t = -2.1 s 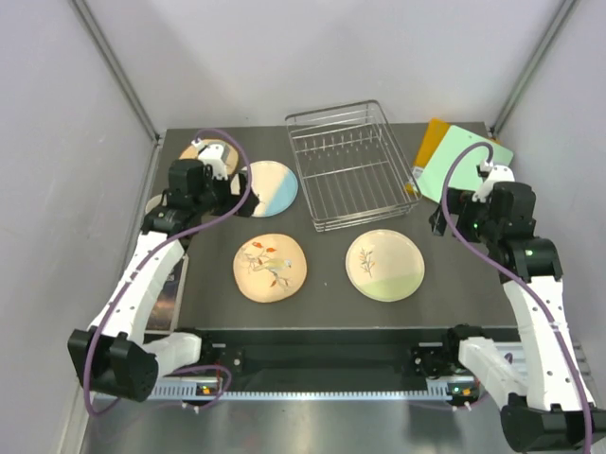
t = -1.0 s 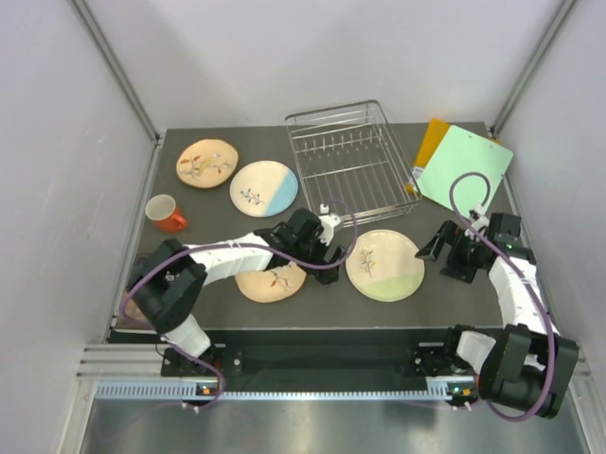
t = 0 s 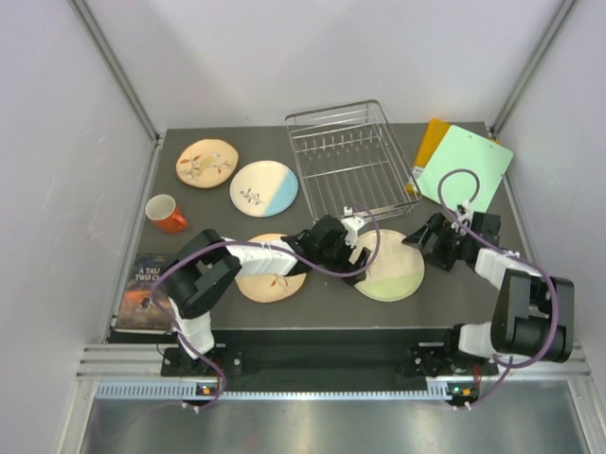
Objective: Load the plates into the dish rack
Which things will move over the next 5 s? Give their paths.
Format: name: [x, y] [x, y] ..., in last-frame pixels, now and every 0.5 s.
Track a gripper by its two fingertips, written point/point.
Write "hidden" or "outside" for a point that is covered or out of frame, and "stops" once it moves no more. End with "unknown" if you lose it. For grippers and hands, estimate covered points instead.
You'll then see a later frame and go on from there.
cream and green plate: [384, 266] [376, 268] [362, 274] [354, 276] [363, 284] [372, 296] [369, 294] [363, 280] [361, 271] [366, 237] [387, 139]
robot's left gripper: [343, 260]/[364, 277] [338, 255]/[361, 272] [331, 254]/[354, 270] [328, 253]/[352, 269] [330, 260]/[354, 274] [333, 295]/[358, 308] [329, 281]/[356, 289] [327, 272]/[354, 280] [323, 254]/[348, 269] [282, 167]/[312, 189] [265, 173]/[297, 191]
robot's right gripper: [404, 242]/[422, 258] [389, 255]/[410, 265] [383, 268]/[398, 280] [376, 270]/[387, 285] [382, 269]/[393, 285] [387, 267]/[402, 281] [385, 268]/[395, 275] [384, 270]/[387, 272] [382, 257]/[383, 257] [386, 230]/[387, 230] [416, 118]/[417, 118]

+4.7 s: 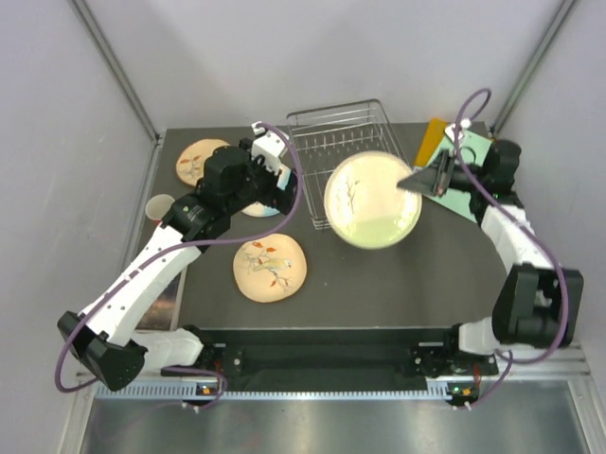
cream and green plate: [373, 200] [395, 108] [387, 109] [395, 104] [399, 107] [400, 107] [395, 106] [390, 108] [383, 120] [382, 130] [384, 129]
robot's left gripper: [269, 168]/[300, 188] [267, 174]/[298, 192] [267, 174]/[298, 191] [266, 174]/[298, 192] [263, 175]/[295, 192] [262, 180]/[293, 196] [261, 182]/[292, 198] [259, 185]/[291, 199] [257, 183]/[289, 198] [252, 178]/[284, 191] [243, 185]/[276, 195]
robot's right gripper: [398, 183]/[398, 184] [423, 98]/[424, 99] [414, 98]/[416, 98] [411, 92]/[414, 92] [414, 95]/[416, 95] [412, 96]/[415, 95] [404, 94]/[407, 93] [401, 96]/[404, 95] [390, 112]/[393, 111] [383, 116]/[397, 112] [388, 110]/[416, 102]

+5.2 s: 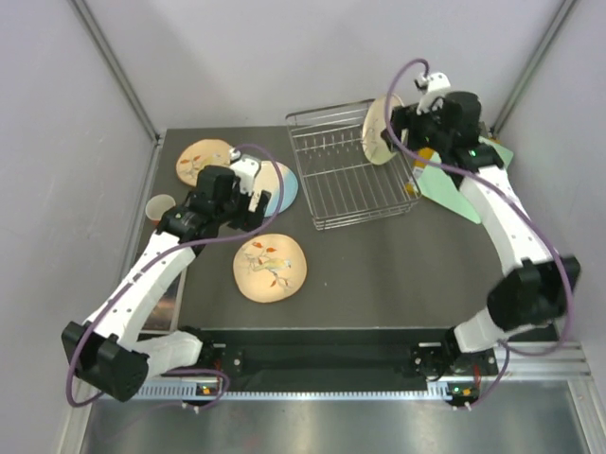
peach plate with bird pattern: [270, 268] [270, 268] [270, 268] [270, 268] [271, 268] [281, 271] [283, 275] [279, 277] [286, 266] [290, 224] [294, 204]
robot's left gripper: [228, 204]/[261, 217] [226, 250]/[254, 260] [230, 261]/[259, 263] [222, 259]/[252, 257] [236, 268]/[262, 265] [248, 273]/[274, 271] [250, 274]/[276, 273] [244, 271]/[272, 271] [238, 252]/[265, 254] [235, 216]/[260, 217] [250, 181]/[264, 172]
robot's right gripper: [382, 134]/[409, 126] [328, 255]/[341, 252] [305, 262]/[319, 261] [298, 261]/[315, 261] [287, 264]/[305, 268] [294, 266]/[311, 273] [309, 276]/[310, 277] [307, 273]/[307, 273] [315, 262]/[315, 262] [320, 226]/[321, 226] [325, 177]/[325, 177]

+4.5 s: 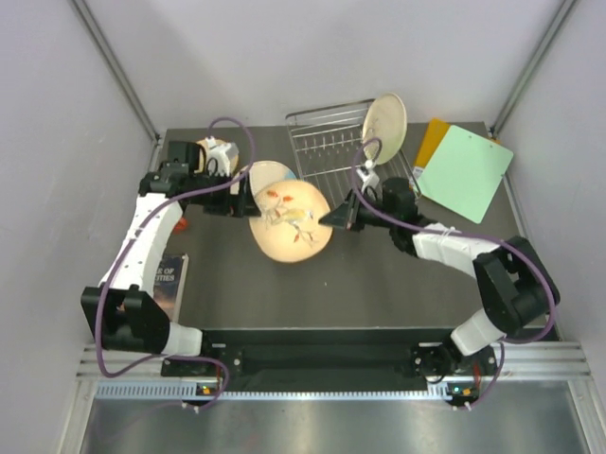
peach plate with bird pattern: [291, 220] [294, 202] [297, 184] [301, 169] [308, 166] [311, 164] [314, 166] [370, 89] [370, 114] [372, 119] [379, 111]
robot's left gripper: [234, 212]/[259, 214] [252, 179]/[264, 170] [263, 171]/[270, 162] [289, 177]/[292, 175] [296, 175]/[298, 171] [297, 171]/[298, 168] [298, 174]/[305, 160] [262, 160]/[283, 159] [248, 163]/[274, 165] [251, 173]/[275, 174] [253, 173]/[276, 174]
robot's right gripper: [321, 220]/[321, 220] [325, 177]/[326, 177] [326, 179]/[326, 179] [331, 167]/[331, 168] [335, 150]/[341, 155] [324, 161]/[328, 166] [328, 160]/[329, 162] [384, 88]/[387, 88] [382, 103]/[387, 101] [380, 113]/[384, 111] [388, 101]/[393, 99]

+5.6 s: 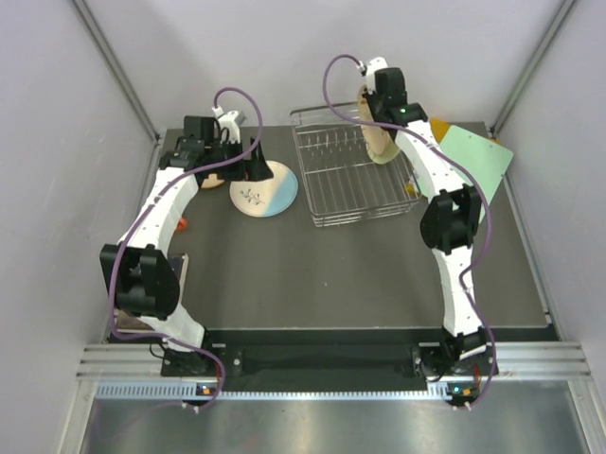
cream and blue plate: [264, 188] [264, 188] [264, 188] [264, 188] [264, 188] [266, 196] [276, 225] [291, 254] [308, 271] stops
robot's left gripper: [245, 174]/[271, 174] [238, 182]/[265, 182] [238, 184]/[266, 184] [232, 188]/[261, 188] [253, 205]/[277, 206] [270, 217]/[292, 222] [281, 251]/[302, 261] [320, 283]/[338, 300] [332, 284]/[350, 301] [265, 249]/[291, 245] [267, 279]/[285, 266]
robot's right gripper: [382, 111]/[386, 109] [374, 119]/[378, 117] [382, 109]/[394, 103] [385, 107]/[403, 98] [355, 136]/[375, 123] [354, 183]/[372, 173] [362, 204]/[380, 197] [372, 247]/[389, 246] [384, 258]/[399, 261] [362, 264]/[375, 271] [339, 263]/[350, 272]

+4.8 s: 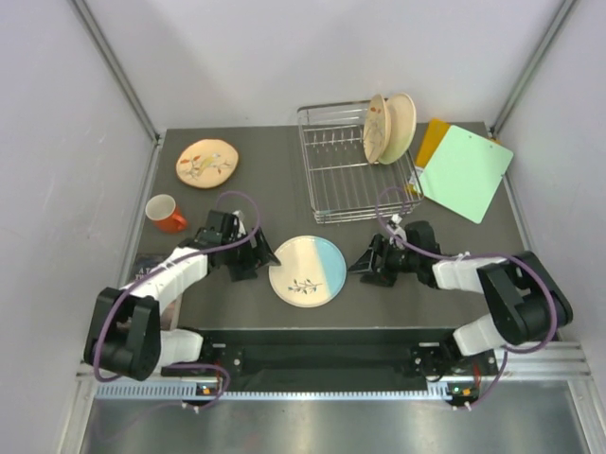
cream and blue plate: [308, 271] [311, 268] [319, 264] [330, 260] [320, 218] [358, 117] [374, 97] [372, 103] [372, 109] [368, 119] [366, 125]
robot's left gripper: [257, 275]/[279, 263] [275, 274]/[290, 261] [284, 274]/[299, 263] [265, 272]/[286, 267] [249, 236]/[269, 234] [237, 214]/[259, 213] [237, 209]/[258, 207] [237, 209]/[259, 206] [238, 209]/[259, 206] [232, 207]/[256, 203] [219, 174]/[247, 172]
robot's right gripper: [349, 269]/[361, 278] [332, 260]/[342, 269] [330, 264]/[335, 268] [345, 261]/[346, 263] [333, 228]/[333, 229] [372, 112]/[374, 112] [386, 101]/[390, 102] [374, 104]/[378, 103] [377, 109]/[380, 108] [372, 120]/[375, 119] [368, 124]/[373, 123]

